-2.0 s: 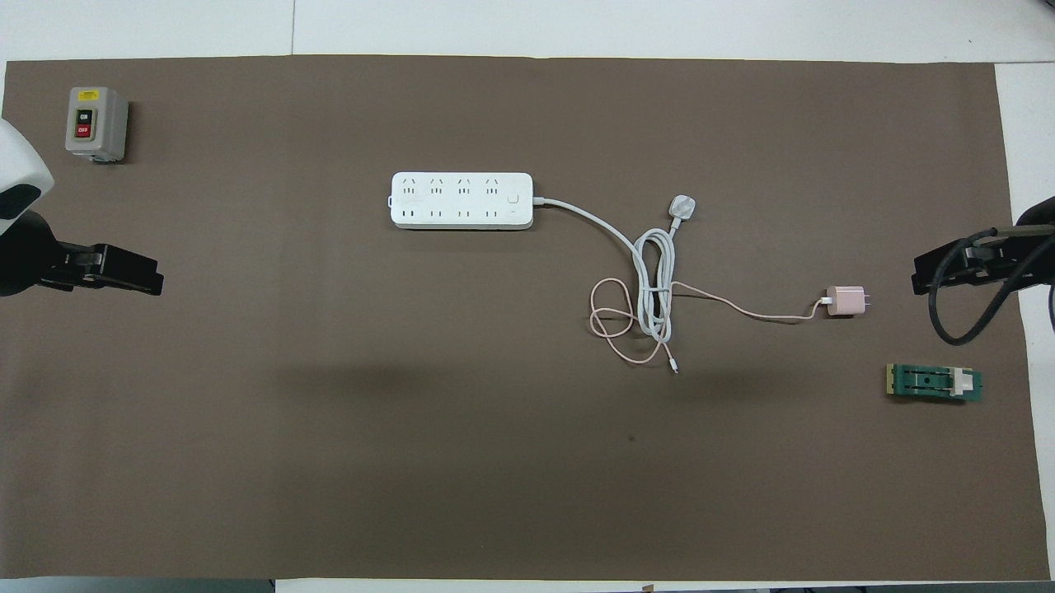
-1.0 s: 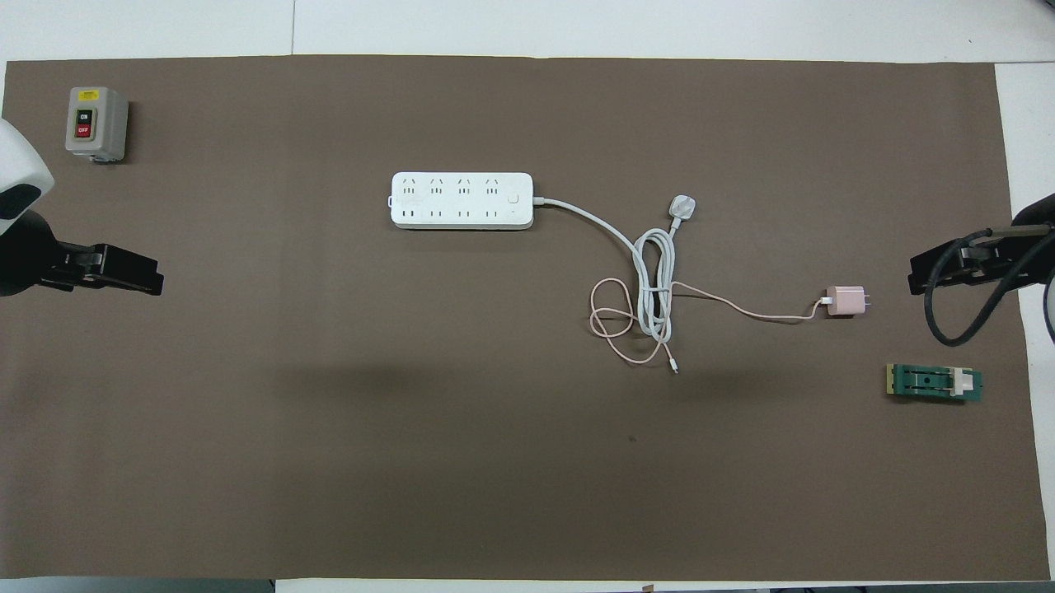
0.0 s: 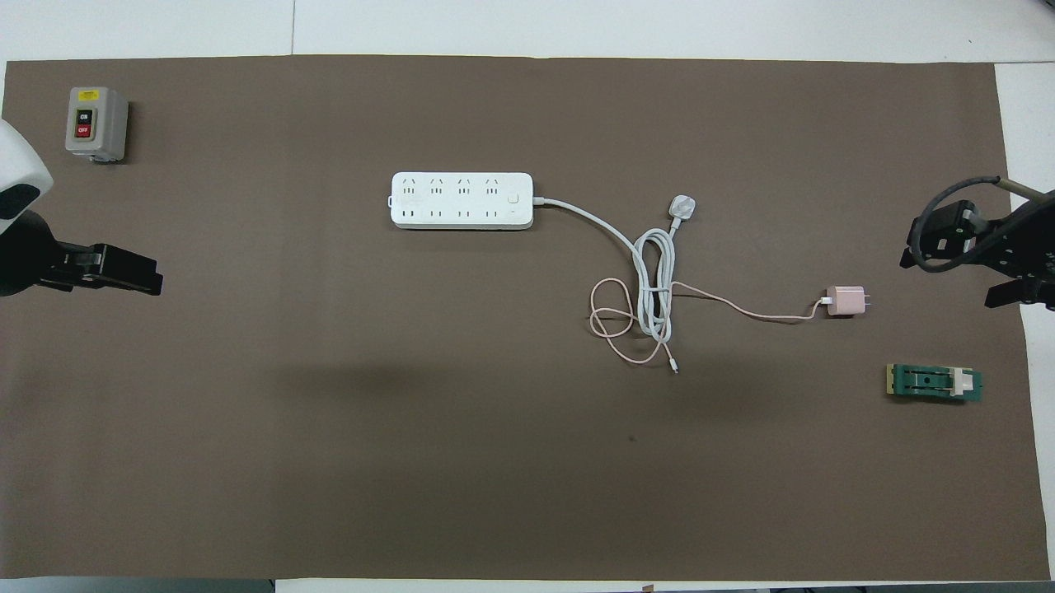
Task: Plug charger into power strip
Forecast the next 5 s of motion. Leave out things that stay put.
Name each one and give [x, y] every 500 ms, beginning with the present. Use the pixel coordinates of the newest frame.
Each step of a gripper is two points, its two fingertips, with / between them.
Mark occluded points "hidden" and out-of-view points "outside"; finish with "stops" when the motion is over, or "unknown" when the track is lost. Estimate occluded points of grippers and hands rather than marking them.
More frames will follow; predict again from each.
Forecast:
pink charger with cable: [846, 300] [846, 300] [846, 300] [846, 300] [846, 300] [846, 300] [846, 300] [846, 300] [846, 300] [842, 296] [804, 272]
robot's left gripper: [151, 284]/[68, 282] [163, 274]/[82, 273] [234, 272]/[181, 286] [321, 262]/[290, 286] [361, 263]/[347, 288] [387, 261]/[396, 284] [410, 264]/[422, 283] [422, 253]/[434, 272] [431, 239]/[442, 260] [430, 236]/[441, 256] [435, 232]/[447, 252]
robot's right gripper: [990, 295]/[909, 260] [968, 306]/[916, 241] [925, 304]/[906, 232] [907, 313]/[895, 246] [895, 328]/[877, 265] [872, 323]/[860, 264] [865, 325]/[857, 268] [857, 331]/[849, 275] [852, 327]/[845, 281] [844, 312]/[840, 284] [805, 285]/[800, 253]

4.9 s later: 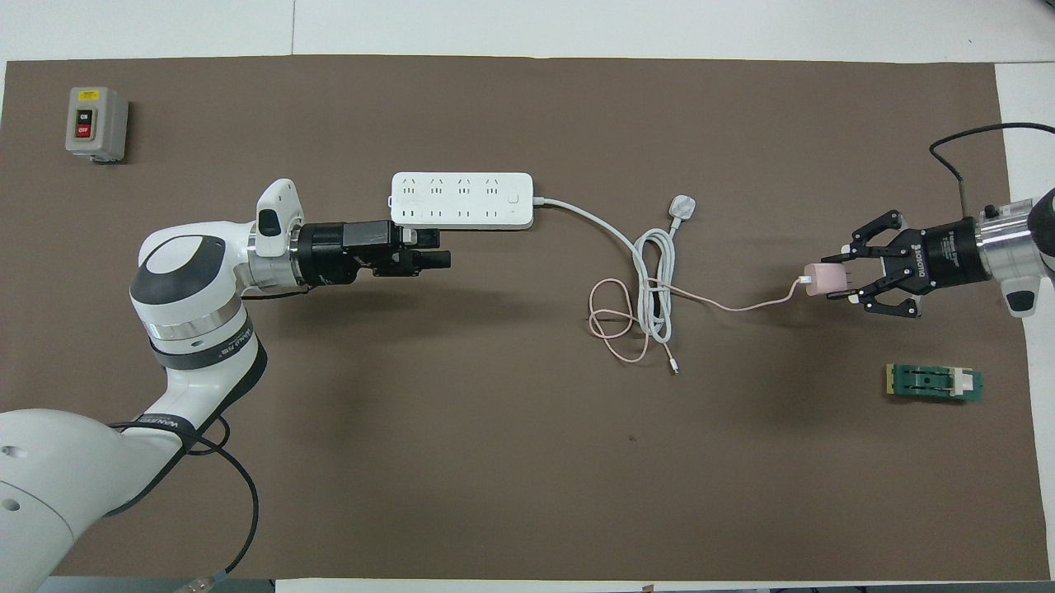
pink charger with cable: [826, 278] [741, 255] [652, 249] [564, 238] [526, 243] [491, 260] [484, 258] [487, 251] stops
robot's left gripper: [436, 235]/[447, 255] [439, 231]/[450, 251] [438, 228]/[450, 248] [439, 228]/[450, 247] [453, 228]/[463, 247] [466, 228]/[472, 246] [463, 228]/[470, 245] [464, 229]/[470, 245] [464, 228]/[469, 243] [474, 234]/[475, 239] [473, 234]/[474, 239]
robot's right gripper: [825, 293]/[820, 262] [741, 273]/[737, 239] [651, 269]/[648, 234] [565, 258]/[567, 222] [525, 262]/[528, 228] [478, 287]/[480, 254] [489, 275]/[491, 242] [488, 270]/[490, 237] stops

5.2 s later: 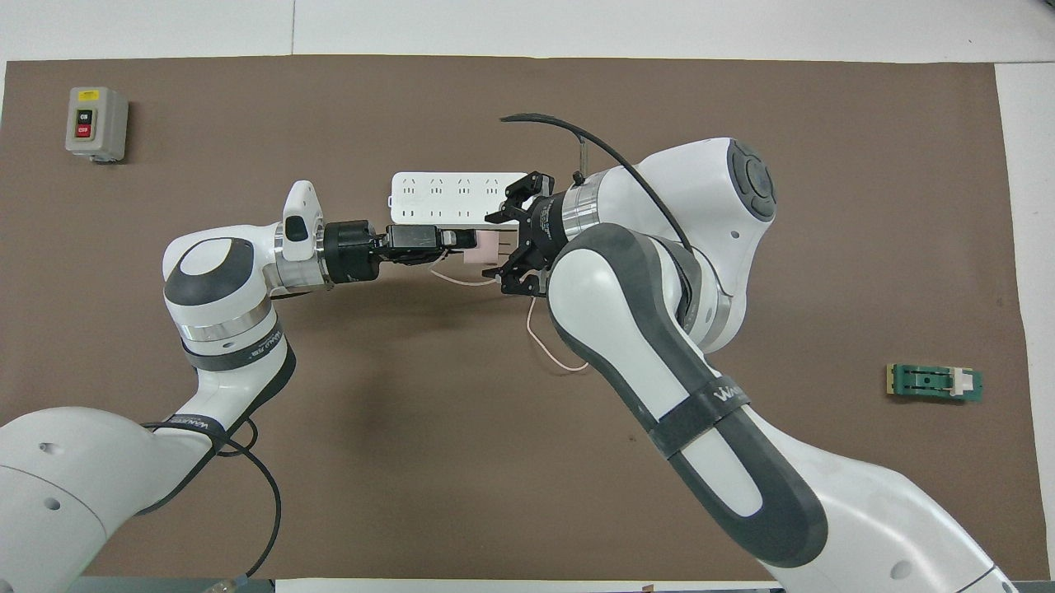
pink charger with cable: [481, 247] [475, 235] [437, 191] [375, 166] [303, 165] [235, 189] [174, 217] [143, 220] [133, 216] [133, 207] [151, 205]
robot's left gripper: [472, 234]/[473, 238] [466, 223]/[467, 228] [435, 174]/[433, 178] [365, 150]/[358, 151] [300, 151]/[290, 151] [229, 174]/[213, 176] [169, 202]/[151, 207] [138, 201]/[117, 207] [128, 203]/[105, 212] [131, 186]/[109, 198] [146, 186]/[127, 205]
robot's right gripper: [488, 271]/[490, 222] [496, 270]/[500, 201] [550, 245]/[554, 171] [677, 254]/[648, 183] [821, 261]/[759, 217] [924, 262]/[842, 250] [944, 263]/[861, 257] [957, 246]/[870, 252] [960, 264]/[871, 271] [954, 251]/[867, 257] [953, 248]/[867, 255]

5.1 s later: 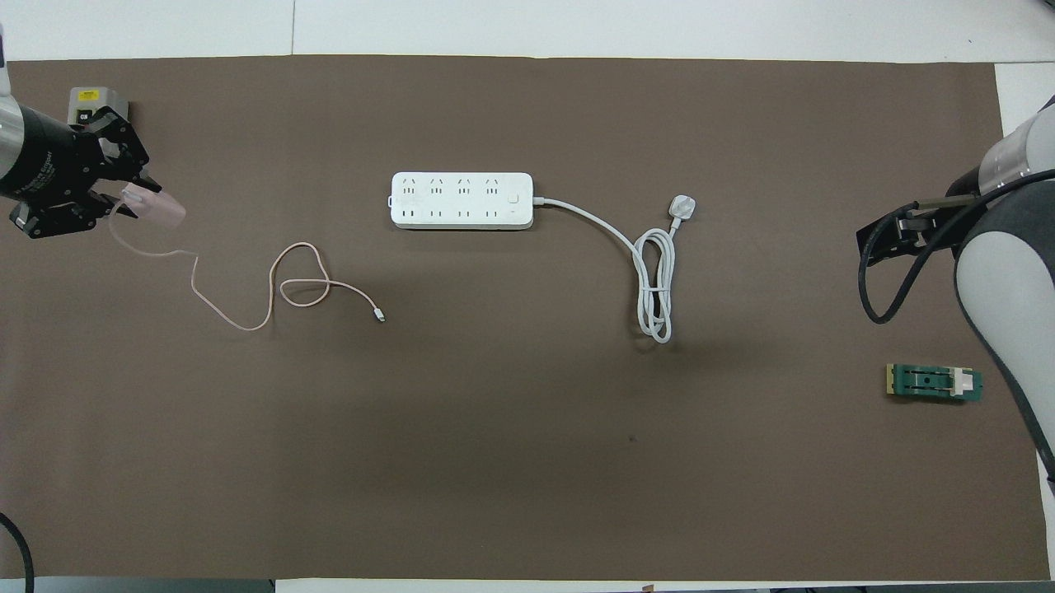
pink charger with cable: [153, 204] [228, 201] [322, 186] [355, 180] [405, 201] [392, 198] [396, 199] [405, 204] stops
robot's left gripper: [147, 186]/[130, 206] [232, 191]/[224, 215] [308, 174]/[306, 195] [340, 165]/[339, 185] [392, 186]/[390, 206] [377, 187]/[375, 207] [382, 184]/[381, 203] [393, 190]/[391, 210] stops
robot's right gripper: [954, 249]/[868, 256] [965, 261]/[877, 267] [968, 268]/[880, 275] [968, 268]/[880, 275] [981, 268]/[892, 273] [1011, 267]/[920, 268] stops

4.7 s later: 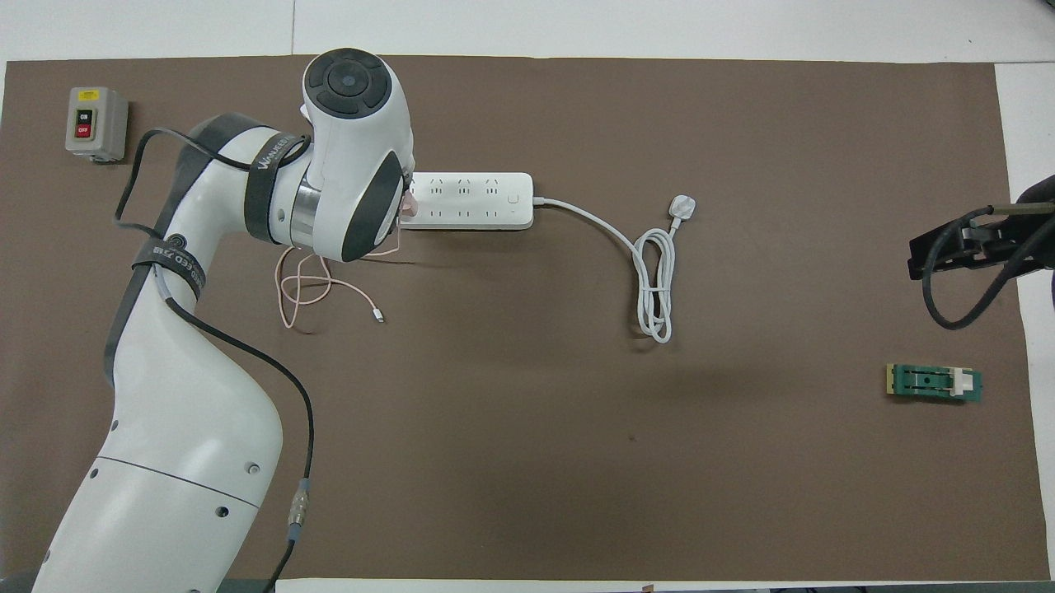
robot's left gripper: [392, 190]/[391, 210] [395, 195]/[394, 214] [396, 196]/[395, 215] [397, 198]/[395, 217] [398, 198]/[396, 217] [397, 198]/[395, 217] [397, 199]/[395, 220] [391, 175]/[385, 234] [329, 143]/[315, 212] [205, 154]/[154, 214] [10, 233]/outside

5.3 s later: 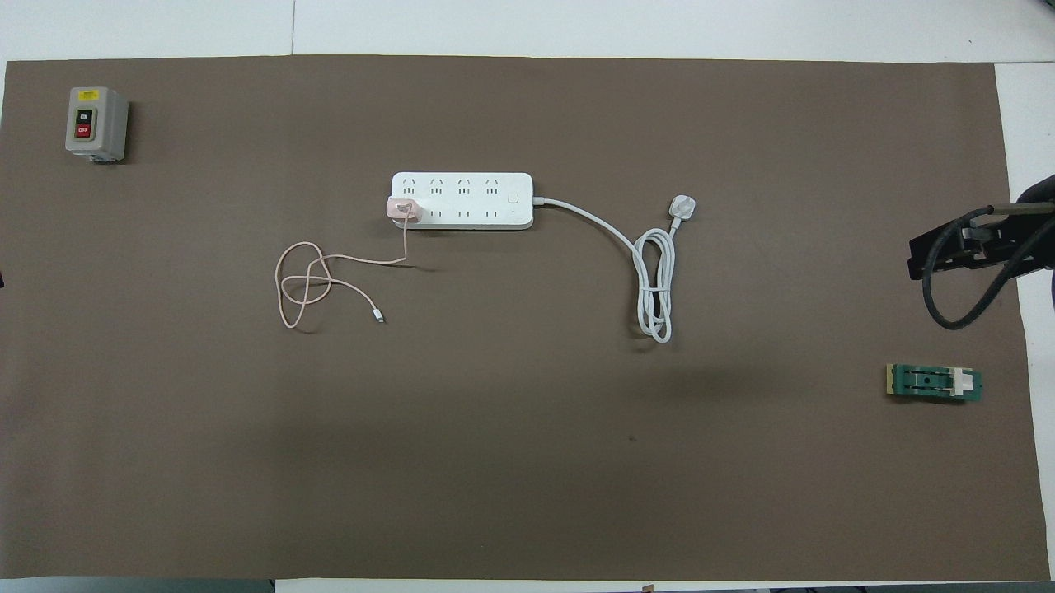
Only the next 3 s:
robot's left gripper: outside [21, 281]/outside [28, 288]/outside [63, 291]/outside [118, 269]/[28, 280] [151, 276]/[62, 281] [159, 289]/[71, 293]

